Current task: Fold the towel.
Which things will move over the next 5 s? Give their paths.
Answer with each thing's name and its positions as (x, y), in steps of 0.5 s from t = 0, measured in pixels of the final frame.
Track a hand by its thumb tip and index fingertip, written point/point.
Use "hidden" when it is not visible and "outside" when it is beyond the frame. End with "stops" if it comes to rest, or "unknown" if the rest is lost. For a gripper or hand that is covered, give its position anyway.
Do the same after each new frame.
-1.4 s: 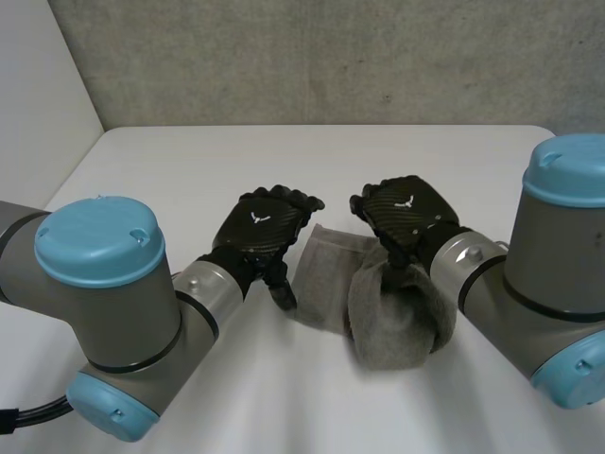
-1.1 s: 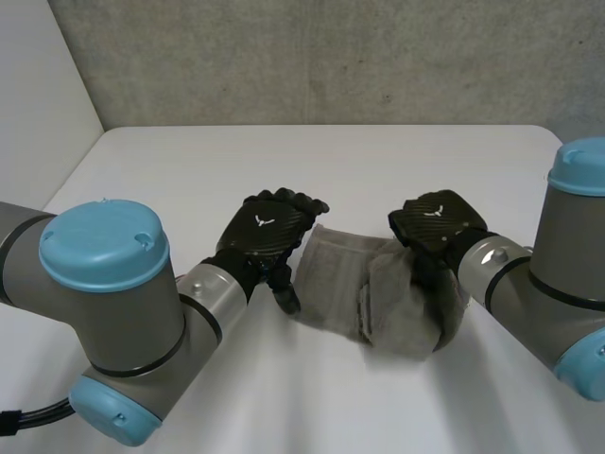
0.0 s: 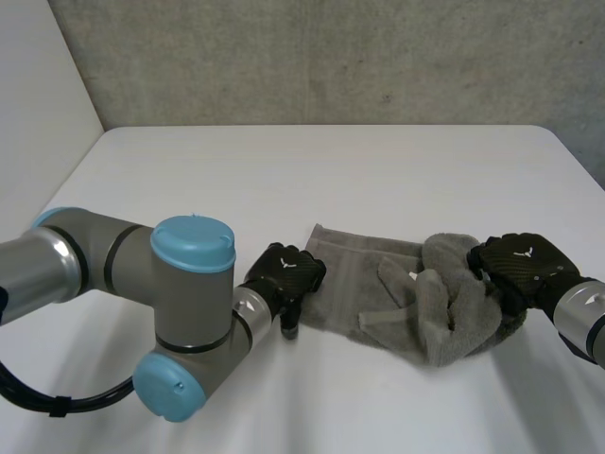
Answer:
gray towel: (407, 296) (396, 292) (347, 280) (297, 280) (285, 285) (309, 281) (315, 287) (320, 286) (320, 275) (309, 274) (301, 278)
left robot hand: (290, 335)/(320, 276) (286, 320)/(316, 270) (250, 291)/(269, 247) (199, 315)/(218, 261) (193, 324)/(211, 260) (197, 322)/(217, 257) (243, 306)/(275, 241) (356, 289)/(401, 232) (367, 216)/(395, 179) (315, 204)/(341, 177) (242, 265)/(271, 241)
right robot hand: (506, 317)/(475, 268) (482, 301)/(446, 255) (418, 269)/(392, 226) (368, 271)/(332, 223) (358, 316)/(323, 267) (440, 304)/(426, 247) (455, 309)/(429, 217) (497, 290)/(472, 202) (506, 290)/(481, 202) (504, 295)/(479, 208) (482, 303)/(453, 217)

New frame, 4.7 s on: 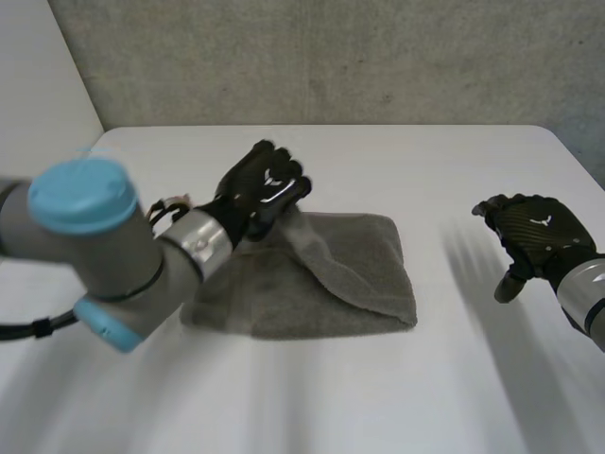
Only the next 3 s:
gray towel: (302, 276) (301, 278) (301, 278) (303, 277) (306, 279) (301, 286) (291, 287)
left robot hand: (278, 215)/(307, 189) (231, 269)/(264, 235) (219, 260)/(243, 210) (214, 282)/(233, 234) (197, 283)/(217, 221) (174, 234)/(185, 138) (170, 229)/(174, 125)
right robot hand: (501, 298)/(475, 211) (470, 302)/(438, 215) (420, 313)/(386, 233) (401, 315)/(372, 254) (399, 284)/(372, 239) (328, 270)/(300, 233) (241, 307)/(214, 277)

